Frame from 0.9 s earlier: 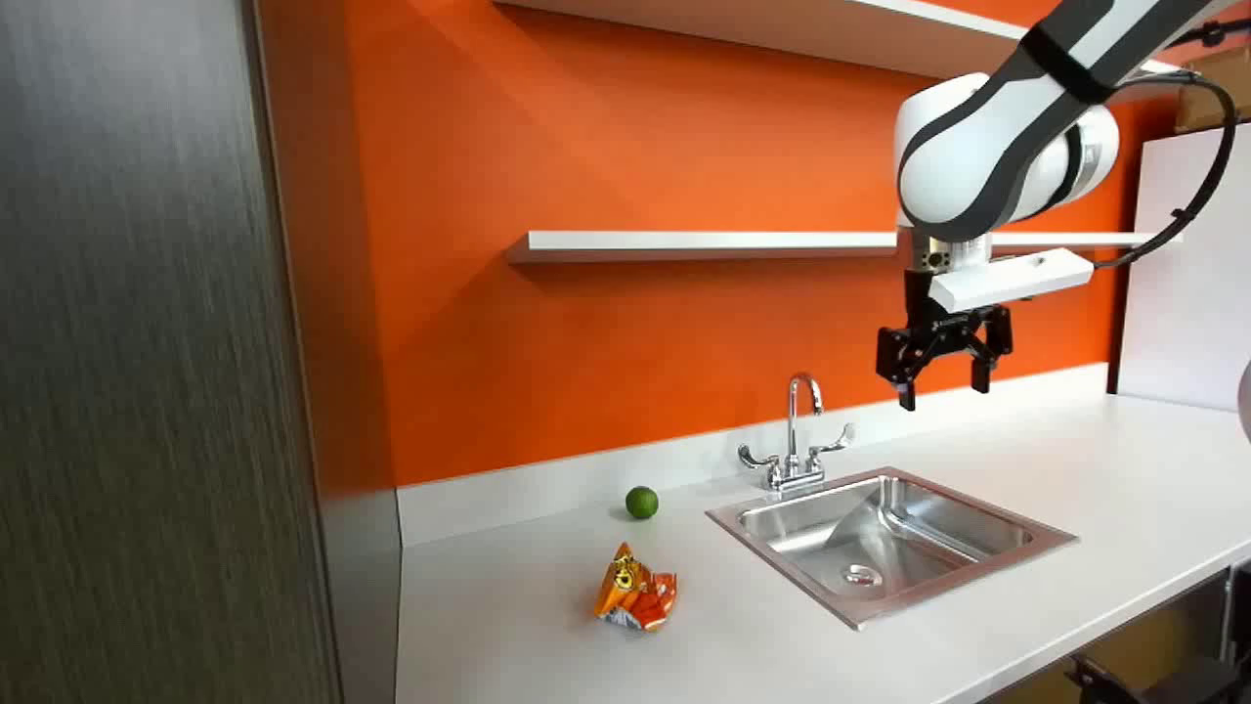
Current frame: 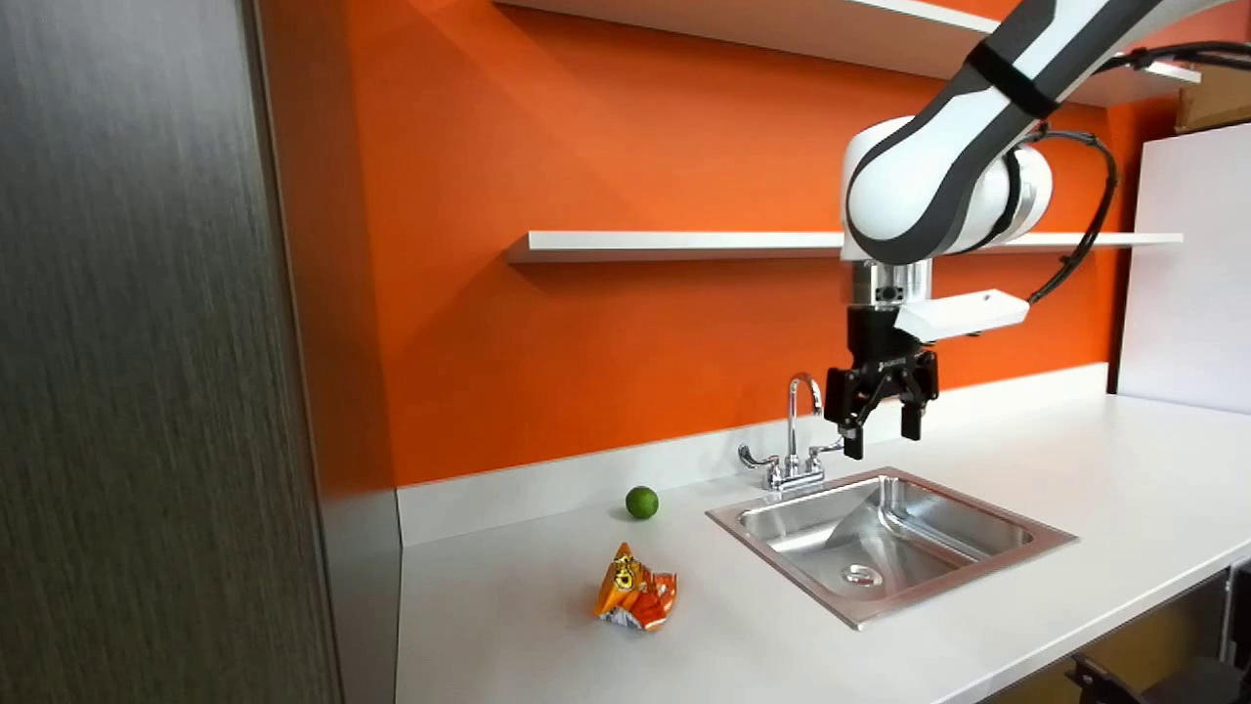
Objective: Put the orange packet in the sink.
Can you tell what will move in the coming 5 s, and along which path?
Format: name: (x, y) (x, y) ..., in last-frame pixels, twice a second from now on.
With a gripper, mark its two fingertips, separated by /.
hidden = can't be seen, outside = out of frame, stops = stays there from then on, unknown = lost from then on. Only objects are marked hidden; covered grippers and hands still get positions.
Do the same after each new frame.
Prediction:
gripper: (907, 436)/(858, 455) (844, 475)/(805, 501) (774, 508)/(736, 535) (723, 535)/(685, 561) (684, 543)/(646, 570) (672, 558)/(634, 586) (665, 560)/(627, 589) (660, 564)/(624, 593) (653, 574)/(629, 594) (646, 581)/(641, 585) (648, 570)/(645, 572)

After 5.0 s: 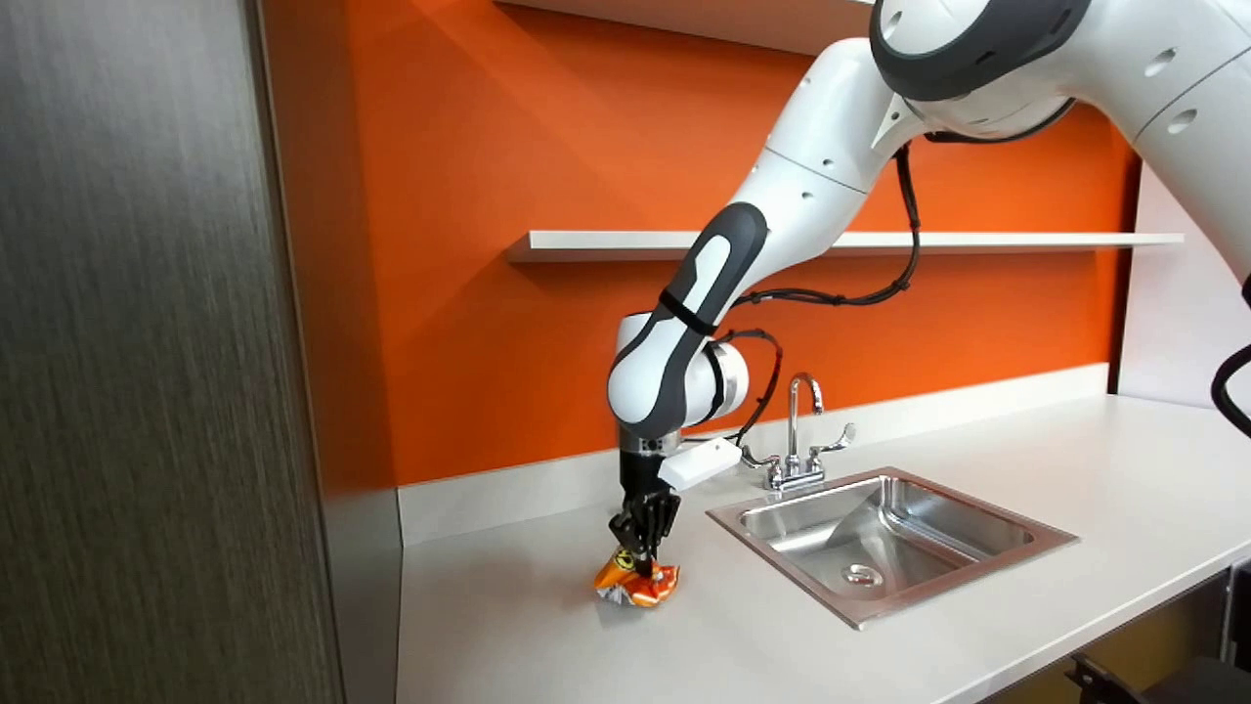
orange snack packet: (635, 575) (648, 518) (717, 487) (782, 485) (846, 483) (860, 529) (874, 575) (869, 582) stops
gripper: (648, 570)/(645, 572) (658, 512)/(655, 515) (729, 484)/(726, 485) (815, 466)/(811, 467) (858, 481)/(854, 482) (870, 526)/(866, 527) (885, 576)/(882, 578) (896, 577)/(877, 584) (898, 524)/(854, 537) (919, 508)/(871, 524) (937, 501)/(885, 519)

